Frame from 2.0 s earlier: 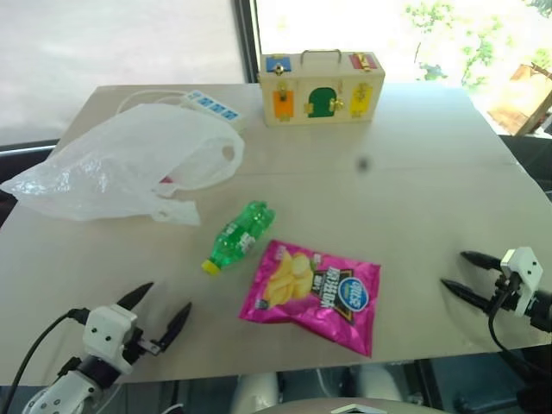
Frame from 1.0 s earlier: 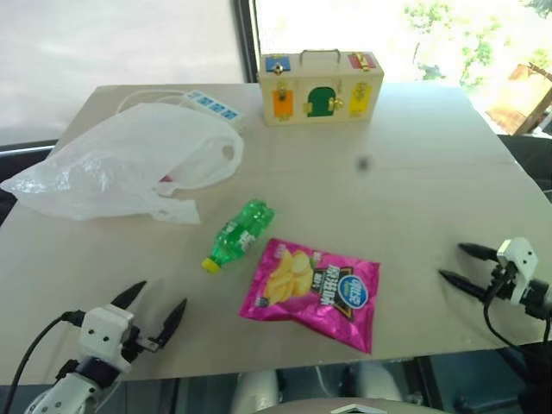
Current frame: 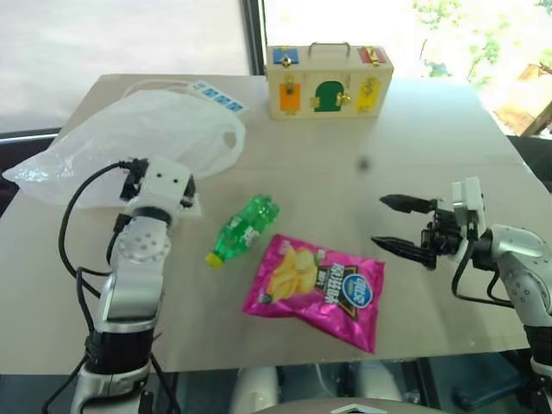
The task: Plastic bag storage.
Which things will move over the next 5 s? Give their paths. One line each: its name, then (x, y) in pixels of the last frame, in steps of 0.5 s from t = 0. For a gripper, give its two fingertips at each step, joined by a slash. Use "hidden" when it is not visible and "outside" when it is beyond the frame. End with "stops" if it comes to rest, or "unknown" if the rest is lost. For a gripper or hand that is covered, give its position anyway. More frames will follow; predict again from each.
white plastic bag: (135, 151) (123, 153) (127, 158) (131, 164) (129, 173) (125, 176) (125, 173) (165, 166) (250, 158) (277, 161) (281, 162)
green soda bottle: (244, 229) (244, 229) (238, 231) (230, 234) (219, 229) (216, 226) (210, 225) (288, 193) (337, 159) (288, 173) (284, 181)
pink bag of chips: (317, 289) (317, 289) (312, 289) (306, 288) (304, 288) (302, 285) (301, 286) (304, 287) (305, 287) (307, 288) (309, 290)
left gripper: (152, 164)/(192, 174) (126, 160)/(136, 164) (131, 162)/(139, 164) (134, 166)/(141, 166) (128, 179)/(135, 181) (120, 185)/(127, 187) (135, 180)/(141, 181) (203, 154)/(210, 156) (289, 136)/(296, 137) (313, 122)/(319, 123) (271, 144)/(277, 145)
right gripper: (379, 198)/(371, 238) (381, 191)/(370, 229) (326, 186)/(326, 227) (256, 181)/(270, 226) (212, 213)/(234, 241) (211, 210)/(229, 237) (207, 207)/(221, 235) (287, 178)/(293, 207) (341, 145)/(340, 174) (295, 155)/(295, 183) (313, 144)/(310, 190)

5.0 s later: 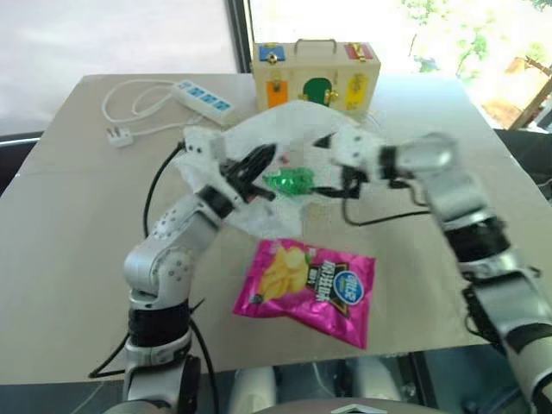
white plastic bag: (281, 162) (276, 170) (280, 174) (281, 175) (276, 175) (276, 176) (280, 177) (273, 173) (271, 165) stops
green soda bottle: (284, 181) (279, 184) (282, 184) (283, 184) (283, 184) (282, 183) (281, 180) (274, 177) (279, 162) (284, 153) (288, 148)
pink bag of chips: (309, 290) (304, 292) (298, 301) (293, 297) (329, 295) (323, 257) (284, 208) (276, 187) (270, 163) (261, 163) (256, 171)
left gripper: (271, 144)/(277, 145) (254, 158)/(260, 160) (253, 164)/(259, 166) (251, 166)/(257, 167) (245, 165)/(251, 167) (247, 165)/(253, 167) (255, 163)/(261, 165) (252, 142)/(258, 145) (254, 135)/(259, 138) (254, 155)/(260, 157) (254, 188)/(260, 191)
right gripper: (313, 144)/(310, 190) (342, 220)/(345, 260) (343, 272)/(342, 303) (335, 290)/(331, 300) (370, 276)/(365, 287) (361, 227)/(356, 237) (316, 180)/(312, 189) (279, 167)/(274, 170) (284, 136)/(281, 142) (295, 139)/(295, 154) (321, 156)/(320, 163)

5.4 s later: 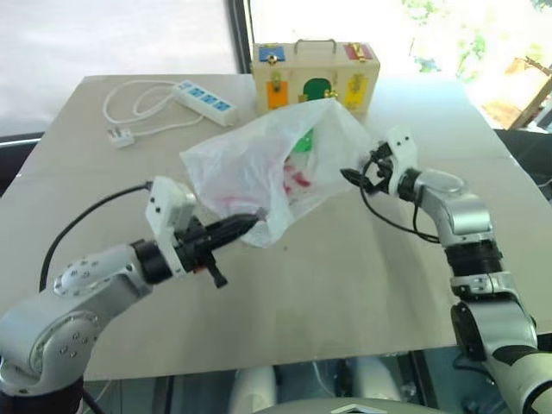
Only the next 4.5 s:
white plastic bag: (273, 164) (273, 166) (272, 167) (269, 167) (269, 167) (265, 113) (279, 95) (292, 121) (306, 162) (314, 191)
green soda bottle: (292, 144) (291, 144) (290, 144) (289, 144) (290, 143) (320, 167) (321, 164) (323, 161) (330, 165) (331, 168)
pink bag of chips: (252, 178) (252, 178) (253, 179) (251, 178) (256, 175) (249, 152) (265, 138) (277, 145) (281, 168) (278, 187)
left gripper: (254, 215)/(260, 217) (254, 218)/(276, 236) (249, 208)/(287, 239) (262, 201)/(288, 220) (235, 209)/(248, 219) outside (172, 0)/(182, 0) (160, 81)/(184, 82) (160, 195)/(194, 202) (166, 274)/(204, 289)
right gripper: (342, 169)/(340, 171) (339, 165)/(336, 167) (341, 163)/(337, 166) (339, 166)/(336, 169) (335, 167)/(331, 170) (388, 48)/(383, 49) (409, 0)/(404, 0) (415, 97)/(402, 105) (424, 191)/(411, 214) (437, 236)/(426, 268)

